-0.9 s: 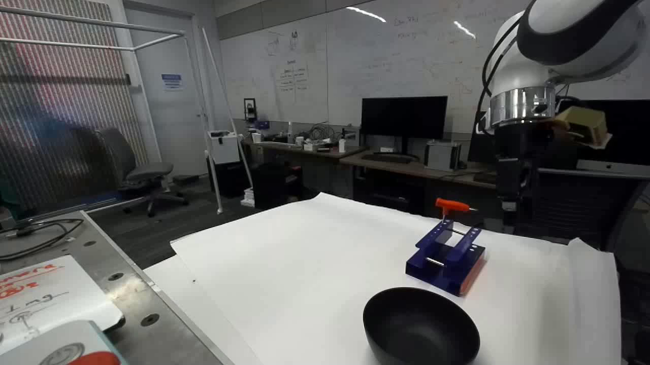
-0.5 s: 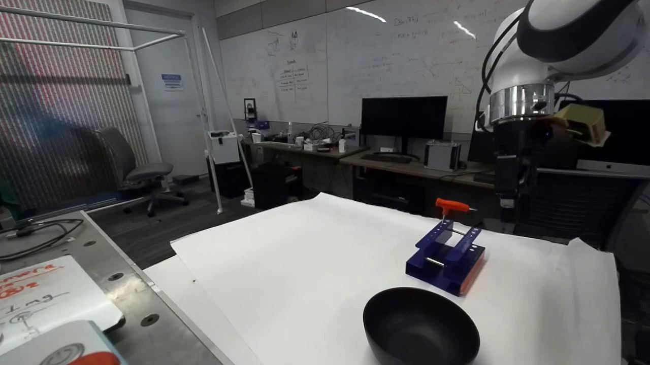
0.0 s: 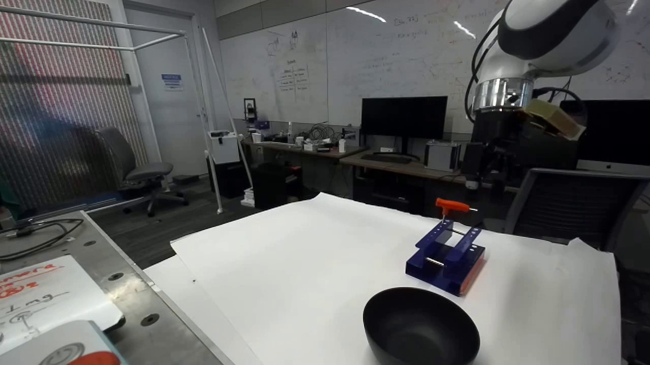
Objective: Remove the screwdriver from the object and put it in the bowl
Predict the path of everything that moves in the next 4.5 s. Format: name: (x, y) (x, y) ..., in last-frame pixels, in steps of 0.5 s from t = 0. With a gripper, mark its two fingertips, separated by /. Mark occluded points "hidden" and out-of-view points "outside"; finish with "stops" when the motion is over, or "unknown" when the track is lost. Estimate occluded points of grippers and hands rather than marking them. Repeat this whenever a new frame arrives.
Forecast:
orange T-handle screwdriver: (448, 217) (448, 217) (448, 217) (447, 209) (443, 184) (440, 160) (450, 227) (456, 285) (444, 304) (431, 320)
black bowl: (420, 330) (420, 330) (420, 330) (420, 330) (420, 330) (420, 330) (420, 330) (420, 330) (422, 338) (424, 346)
gripper: (495, 206)/(474, 205) (469, 184)/(449, 186) (459, 204)/(443, 209) (454, 212)/(447, 215) (442, 188)/(439, 189) (441, 155)/(438, 151) (452, 225)/(448, 222) (459, 284)/(454, 280) (459, 316)/(453, 313) (448, 302)/(432, 295)

